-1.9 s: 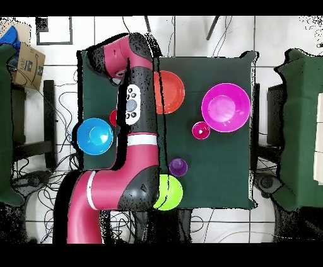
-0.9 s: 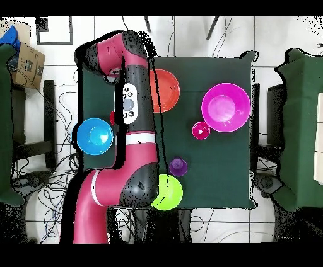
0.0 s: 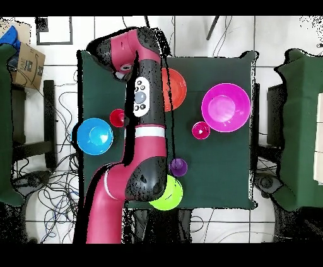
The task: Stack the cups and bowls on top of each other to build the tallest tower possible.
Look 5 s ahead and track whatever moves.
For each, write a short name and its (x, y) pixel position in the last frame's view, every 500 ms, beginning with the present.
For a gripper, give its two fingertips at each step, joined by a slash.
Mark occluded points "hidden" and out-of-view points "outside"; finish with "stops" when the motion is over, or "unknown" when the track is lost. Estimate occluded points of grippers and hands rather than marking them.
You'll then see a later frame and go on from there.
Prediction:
orange bowl: (165, 90) (165, 88) (162, 85) (159, 83) stops
gripper: (154, 78)/(154, 78) (153, 76)/(153, 76) (149, 74)/(149, 74) (146, 71)/(146, 71) (145, 71)/(145, 71) (140, 68)/(146, 73) (141, 68)/(147, 73) (141, 68)/(147, 73) (141, 69)/(147, 74) (141, 73)/(147, 78) (141, 75)/(147, 80)

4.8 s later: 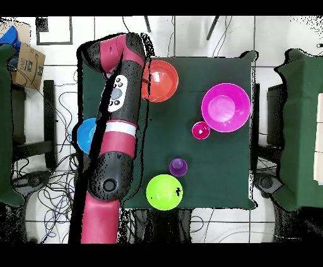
orange bowl: (157, 81) (157, 81) (160, 82) (164, 84) (165, 86) (165, 86) (165, 87) (168, 90) (172, 94) (171, 93) (169, 92)
gripper: (141, 75)/(147, 80) (143, 74)/(149, 79) (149, 71)/(155, 77) (154, 69)/(161, 75) (156, 70)/(163, 76) (156, 70)/(163, 76) (155, 73)/(162, 78) (155, 79)/(162, 84) (160, 81)/(166, 86) (157, 82)/(163, 87) (154, 83)/(160, 88)

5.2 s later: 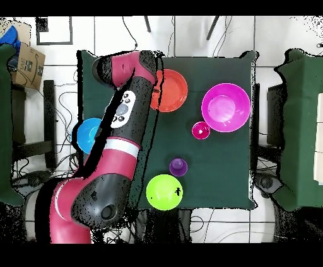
gripper: (151, 84)/(157, 89) (145, 82)/(151, 88) (141, 80)/(148, 86) (140, 80)/(147, 86) (142, 80)/(149, 86) (143, 81)/(150, 87) (144, 84)/(151, 89) stops

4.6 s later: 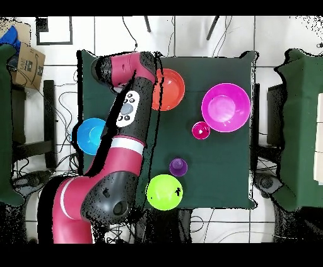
gripper: (145, 85)/(151, 90) (145, 85)/(151, 90) (144, 85)/(151, 90) (144, 84)/(151, 89) (144, 84)/(151, 89) (144, 84)/(150, 89) (147, 83)/(148, 83) (147, 82)/(148, 82) (147, 82)/(148, 82) (144, 79)/(151, 84) (145, 80)/(151, 85)

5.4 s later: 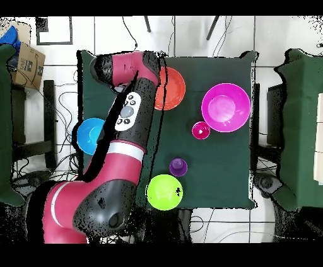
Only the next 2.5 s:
gripper: (146, 83)/(153, 89) (146, 86)/(153, 93) (150, 85)/(157, 93) (143, 83)/(150, 90) (139, 90)/(147, 97) (157, 106)/(167, 111)

